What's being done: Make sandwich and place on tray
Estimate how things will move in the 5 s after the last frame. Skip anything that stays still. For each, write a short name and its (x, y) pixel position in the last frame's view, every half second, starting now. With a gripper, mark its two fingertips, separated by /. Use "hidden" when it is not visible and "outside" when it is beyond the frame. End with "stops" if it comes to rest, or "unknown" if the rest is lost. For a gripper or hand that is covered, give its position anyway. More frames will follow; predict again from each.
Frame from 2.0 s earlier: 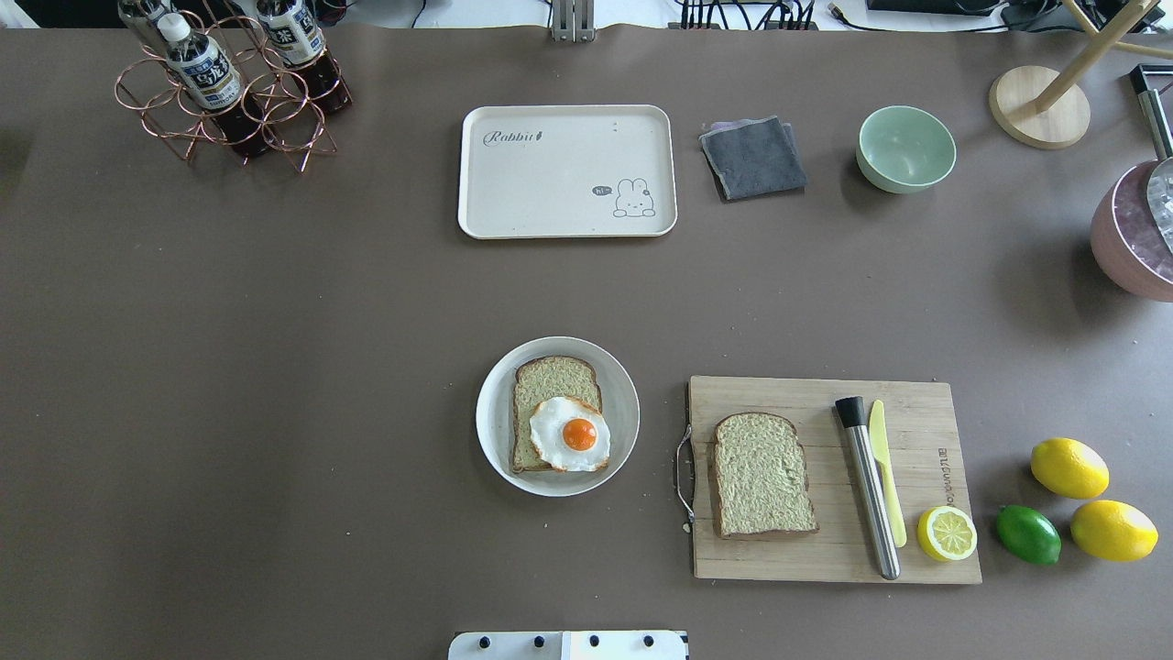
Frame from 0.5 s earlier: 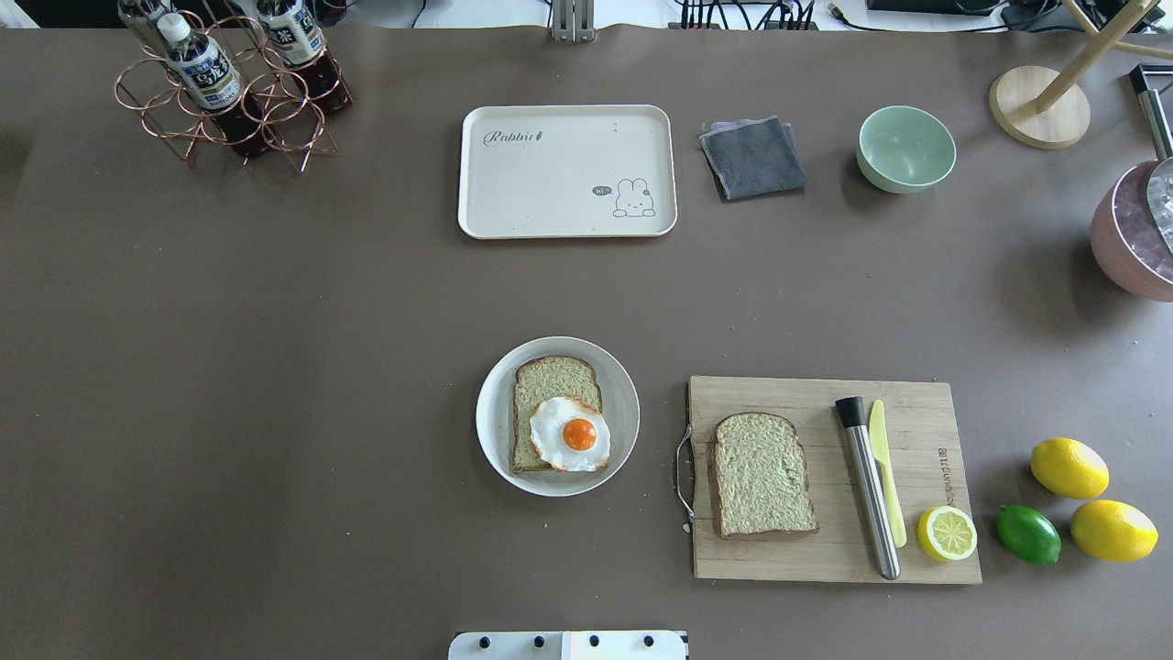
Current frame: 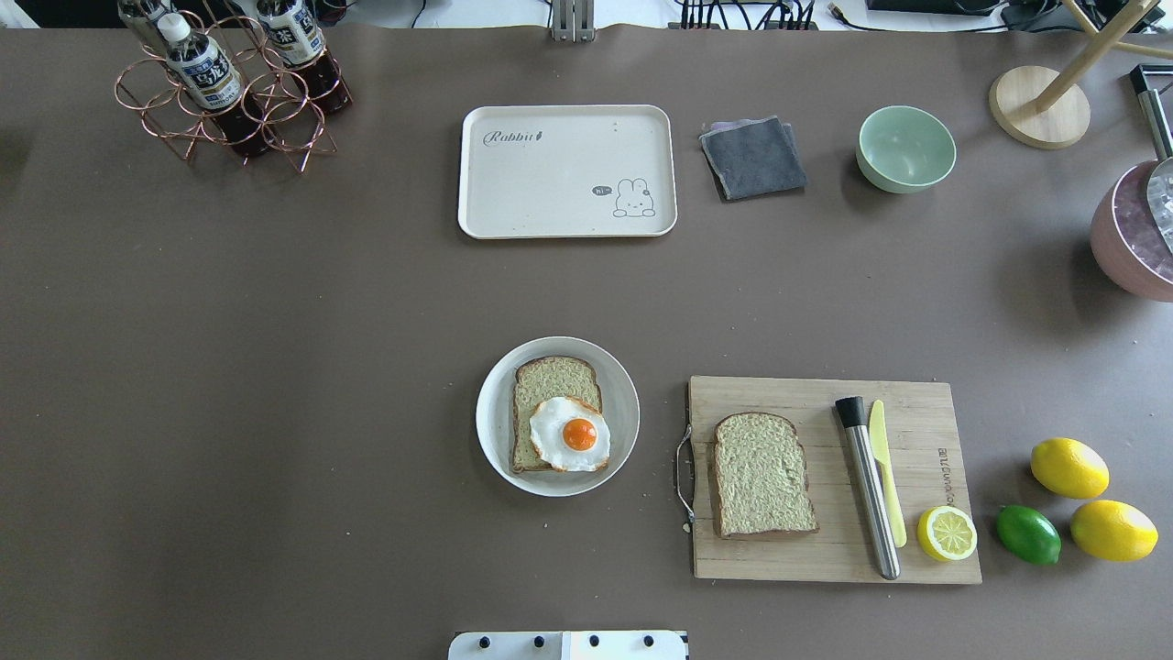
robot's left gripper: outside outside outside outside outside outside outside outside outside outside/(8, 233) (33, 240)/(92, 234)
robot's right gripper: outside outside outside outside outside outside outside outside outside (1073, 208)/(1129, 196) (952, 231)/(1010, 232)

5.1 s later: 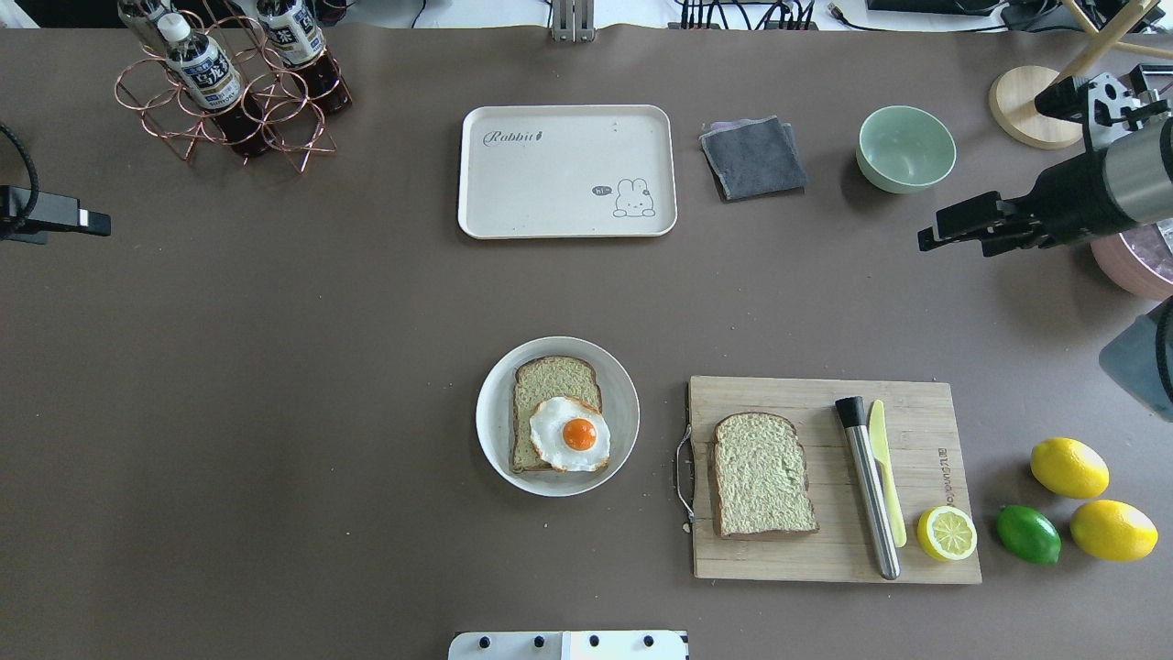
plain bread slice: (762, 475) (762, 475) (762, 475) (762, 475) (762, 475) (762, 472) (758, 455) (755, 438) (743, 419) (681, 391) (584, 423)
robot's left gripper: (45, 241)/(104, 234) (70, 249)/(129, 243) (83, 254)/(141, 250) (86, 257)/(145, 250) (87, 257)/(145, 251) (87, 257)/(145, 251) (94, 255)/(152, 248) (104, 247)/(162, 241) stops
robot's right gripper: (920, 245)/(979, 249) (815, 317)/(878, 324) (765, 392)/(828, 397) (764, 451)/(828, 452) (770, 475)/(825, 474) (768, 478)/(823, 477) (775, 477)/(805, 477) (781, 458)/(788, 458) (787, 416)/(792, 416) (728, 390)/(731, 391) (625, 423)/(627, 423)

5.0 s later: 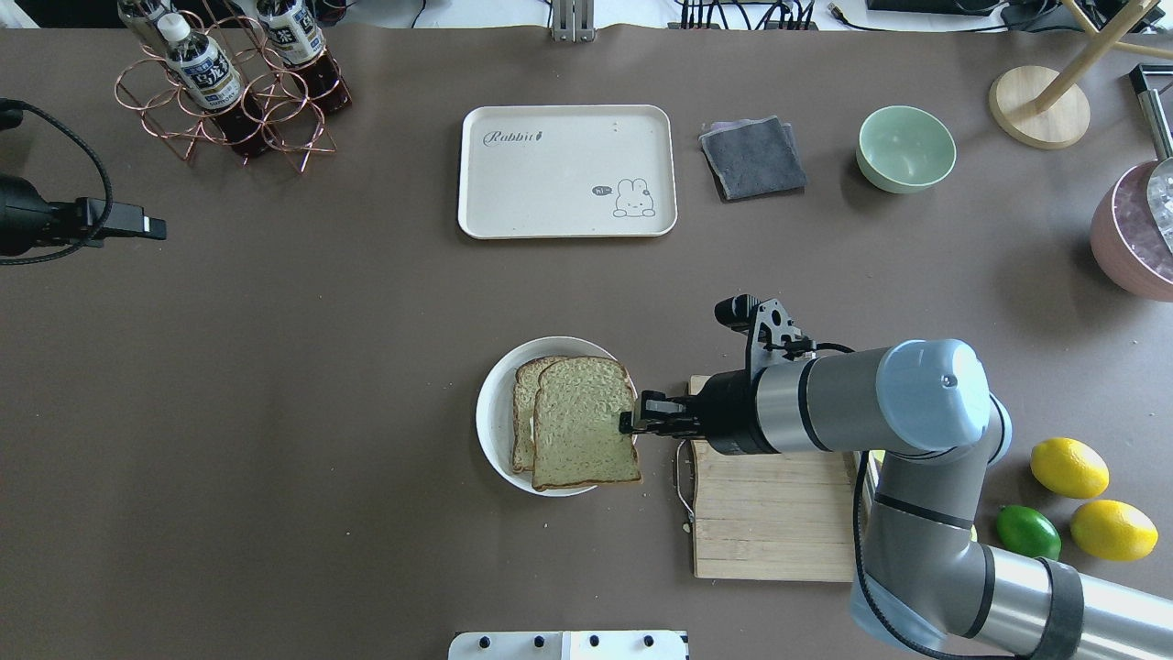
plain bread slice: (585, 424) (554, 417) stops
robot's left gripper: (103, 244)/(162, 238) (108, 245)/(167, 238) (109, 245)/(168, 238) (110, 245)/(169, 238) (121, 243)/(179, 236) (218, 256)/(275, 242) (337, 308)/(394, 292) (413, 375)/(465, 364) (451, 401)/(490, 394) (467, 415)/(497, 411) (477, 416)/(493, 414)
robot's right gripper: (626, 422)/(629, 423) (585, 424)/(588, 424) (596, 412)/(599, 413) (583, 409)/(598, 413) (568, 379)/(620, 393) (632, 307)/(688, 330) (737, 251)/(794, 271) (801, 251)/(857, 266) (814, 252)/(869, 265) (822, 254)/(878, 267) (824, 254)/(879, 267)

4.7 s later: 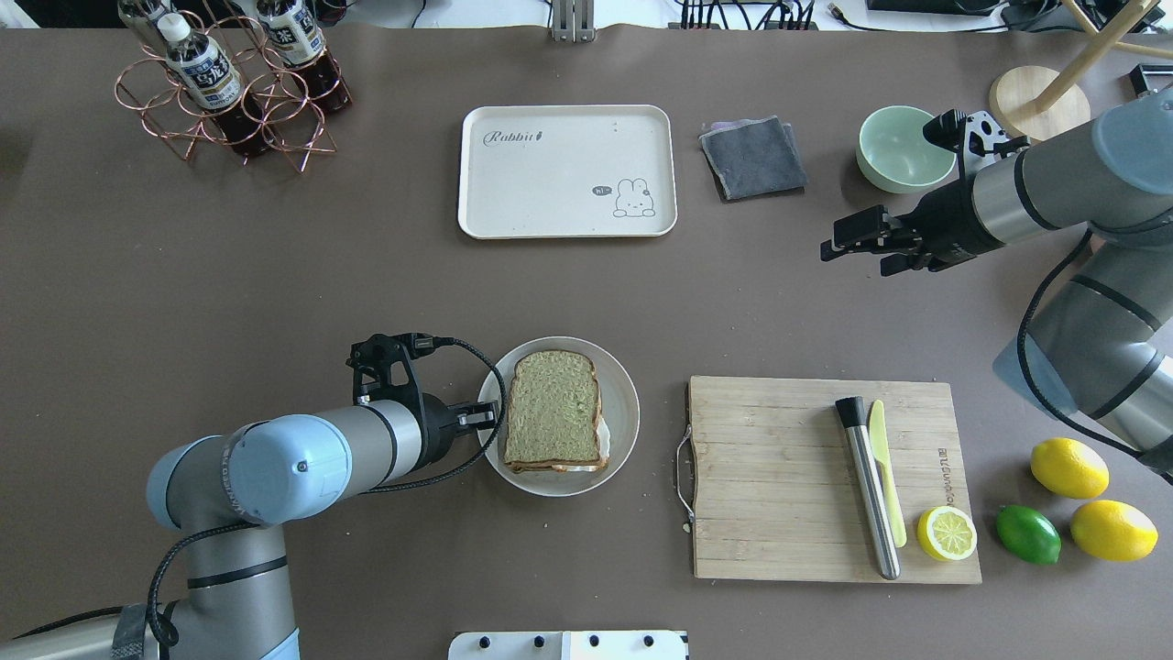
plain bread slice: (554, 409) (556, 408) (559, 406) (568, 403) (568, 374) (567, 297) (567, 221) (567, 169) stops
round white plate: (557, 416) (559, 415) (562, 414) (570, 411) (570, 381) (569, 303) (569, 225) (568, 173) stops
plain bread slice: (557, 414) (559, 413) (562, 412) (570, 409) (570, 380) (569, 302) (569, 225) (568, 173) stops
fried egg: (570, 434) (572, 433) (575, 432) (584, 429) (585, 399) (587, 317) (589, 235) (590, 180) stops
robot's left gripper: (471, 415)/(496, 412) (479, 416)/(490, 414) (489, 415)/(492, 414) (495, 412)/(497, 411) (493, 385)/(495, 385) (498, 332)/(500, 331) (501, 261)/(503, 259) (508, 206)/(510, 205) (514, 200)/(515, 198) (509, 201)/(515, 196) (495, 196)/(517, 177)
robot's right gripper: (823, 255)/(879, 268) (824, 254)/(879, 267) (825, 254)/(881, 267) (827, 253)/(882, 267) (836, 250)/(891, 264) (851, 255)/(906, 268) (859, 259)/(914, 272) stops

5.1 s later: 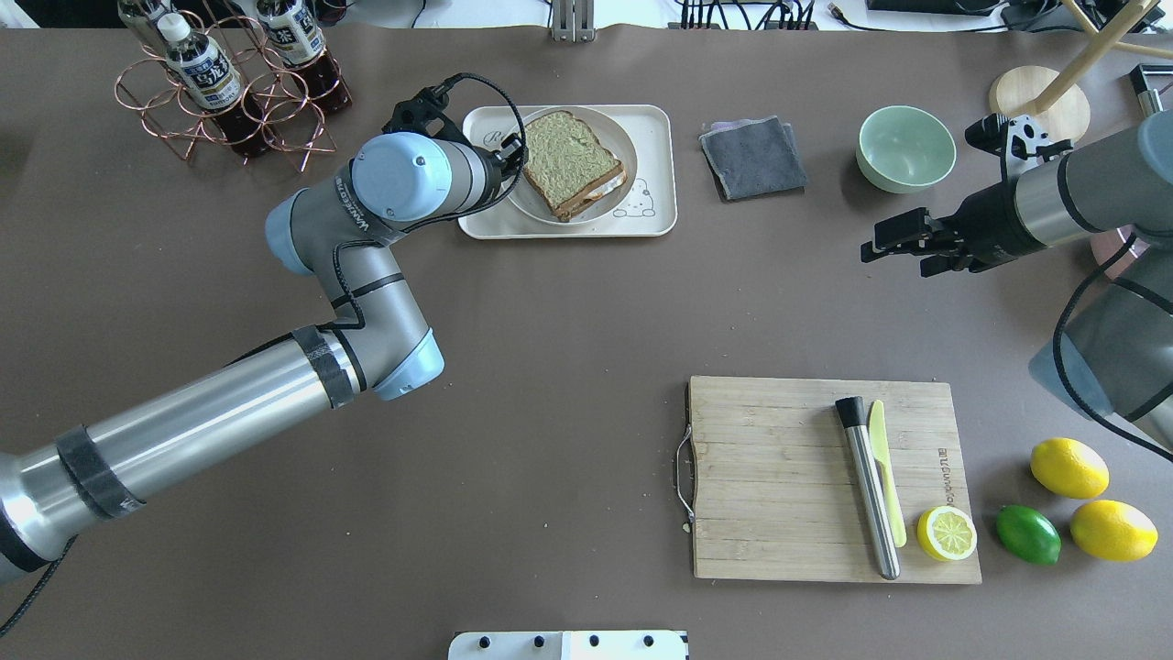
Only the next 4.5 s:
robot's left gripper: (491, 192)/(515, 171) (453, 196)/(501, 158) (298, 166)/(367, 143) (36, 126)/(129, 129) outside outside outside outside stops
robot's right gripper: (864, 255)/(919, 268) (883, 239)/(938, 253) (989, 201)/(1052, 207) (1165, 178)/outside outside outside outside outside outside outside

